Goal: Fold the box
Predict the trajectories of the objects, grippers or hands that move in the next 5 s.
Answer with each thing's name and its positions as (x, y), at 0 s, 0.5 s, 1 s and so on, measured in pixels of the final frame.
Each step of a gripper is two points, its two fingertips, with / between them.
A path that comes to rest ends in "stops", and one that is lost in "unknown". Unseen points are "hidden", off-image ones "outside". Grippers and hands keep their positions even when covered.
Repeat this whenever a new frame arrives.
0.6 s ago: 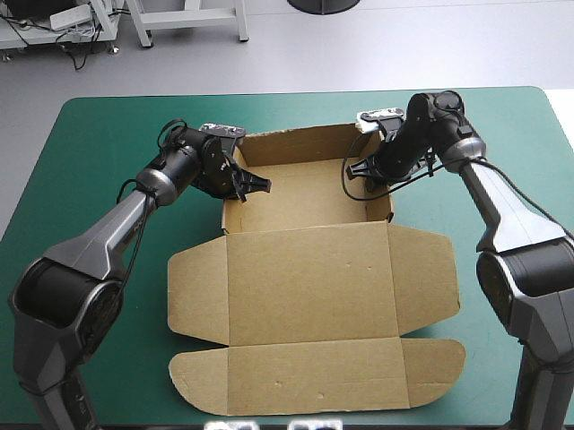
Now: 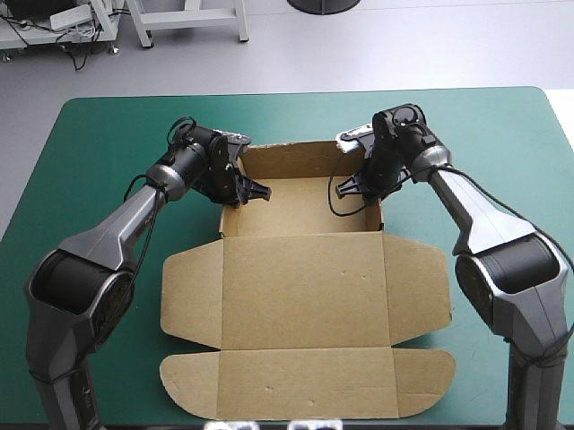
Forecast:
brown cardboard box: (306, 290) (307, 292) (309, 293) (309, 294) (309, 294) (310, 294) (310, 293) (379, 248) (468, 234) (489, 241) (492, 243)
left gripper: (237, 205)/(231, 204) (238, 194)/(228, 191) (240, 183)/(226, 178) (222, 157)/(216, 140) (148, 217)/(123, 186) (106, 312)/(72, 271) (99, 324)/(66, 281) (98, 327)/(65, 284) stops
right gripper: (366, 201)/(373, 199) (364, 192)/(374, 188) (361, 184)/(376, 178) (372, 171)/(378, 157) (375, 174)/(377, 157) (357, 188)/(371, 182) (356, 202)/(366, 198) (435, 161)/(443, 159) (535, 150)/(544, 149) outside outside

